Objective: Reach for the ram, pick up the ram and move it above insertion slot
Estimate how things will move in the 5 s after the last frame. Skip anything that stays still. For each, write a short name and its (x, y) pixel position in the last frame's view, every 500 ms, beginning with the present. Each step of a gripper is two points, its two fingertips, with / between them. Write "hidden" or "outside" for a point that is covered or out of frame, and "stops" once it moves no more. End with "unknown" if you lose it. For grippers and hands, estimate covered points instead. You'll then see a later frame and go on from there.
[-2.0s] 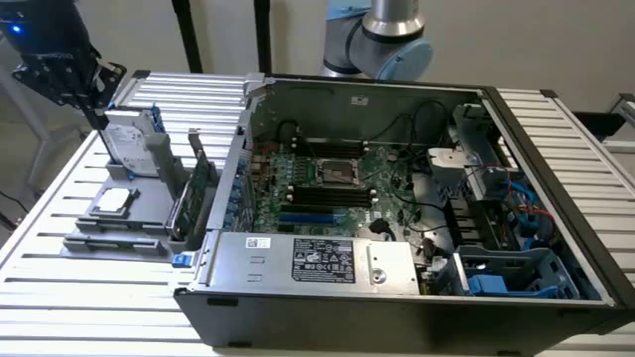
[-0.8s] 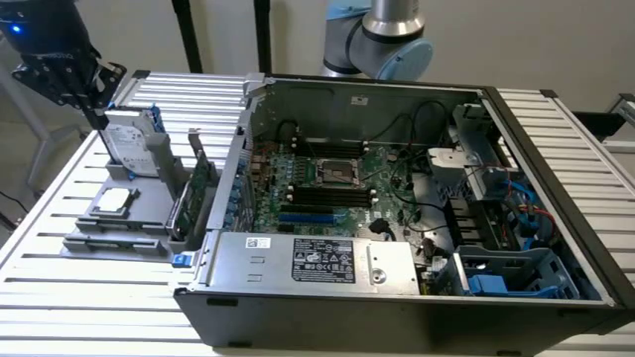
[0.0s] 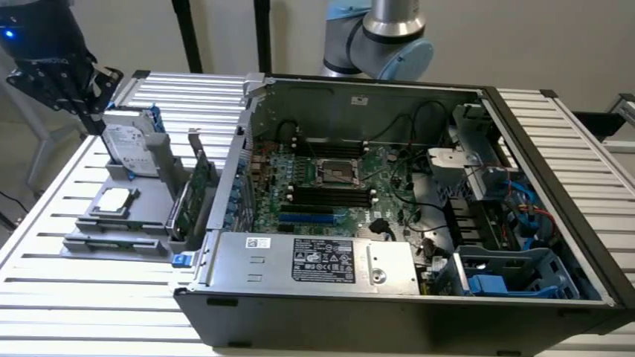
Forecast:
black robot gripper: (95, 134)/(101, 133) (92, 142)/(97, 140) (88, 150)/(94, 148) (86, 157)/(92, 155) (83, 163)/(89, 161) stops

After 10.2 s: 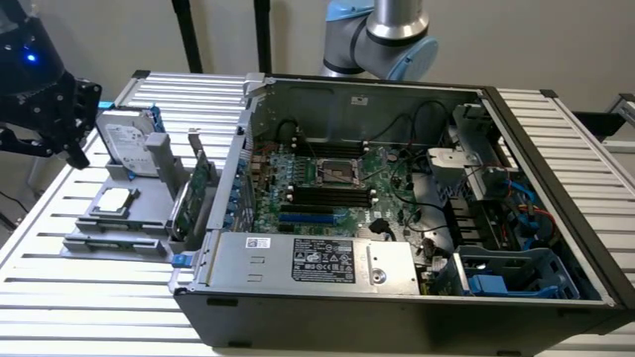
black robot gripper: (80, 169)/(85, 166) (81, 170)/(85, 166) (81, 171)/(85, 167) (81, 172)/(85, 168) (81, 173)/(85, 169) (81, 174)/(85, 170) (78, 178)/(88, 165) (76, 181)/(90, 164) (77, 186)/(90, 169) (80, 193)/(93, 176) (89, 198)/(101, 181)

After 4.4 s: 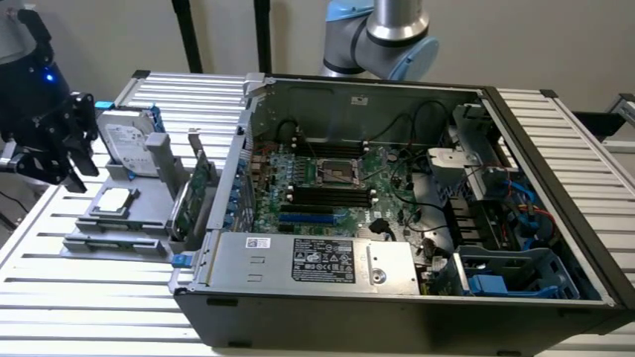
black robot gripper: (78, 191)/(91, 175) (87, 197)/(99, 180) (93, 203)/(105, 186) (95, 211)/(107, 194) (97, 219)/(109, 201) (99, 227)/(111, 208) (102, 231)/(114, 212) (105, 233)/(117, 215) (107, 237)/(118, 218) (107, 240)/(118, 222) (108, 244)/(119, 226)

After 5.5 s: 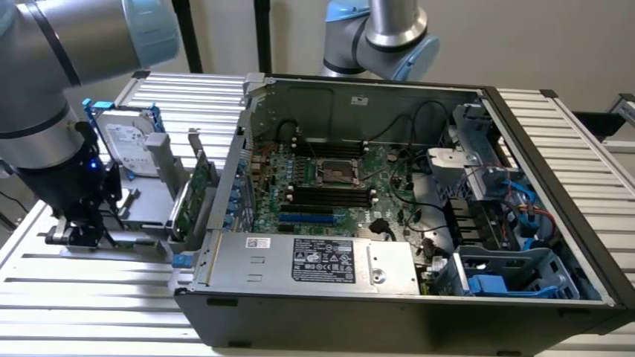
black robot gripper: (108, 247)/(119, 229) (110, 249)/(121, 231) (112, 250)/(122, 233) (113, 250)/(122, 235) (115, 250)/(123, 237) (116, 250)/(123, 239) stops

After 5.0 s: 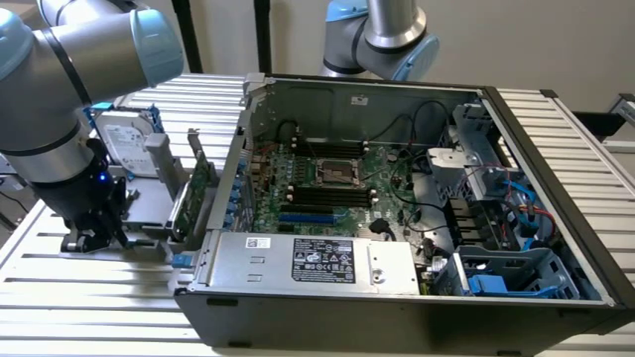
green RAM stick: (113, 245) (113, 245) (113, 245) (113, 245) (111, 242) (108, 237) (102, 230) (106, 221) (115, 210) (125, 199) (134, 188)
black robot gripper: (119, 246)/(121, 242) (119, 246)/(121, 242) (119, 246)/(121, 242) (119, 246)/(121, 242) (117, 243)/(119, 239) (114, 238)/(116, 234) (108, 230)/(111, 226) (112, 220)/(115, 216) (122, 209)/(125, 205) (131, 198)/(134, 194) (141, 187)/(144, 183)

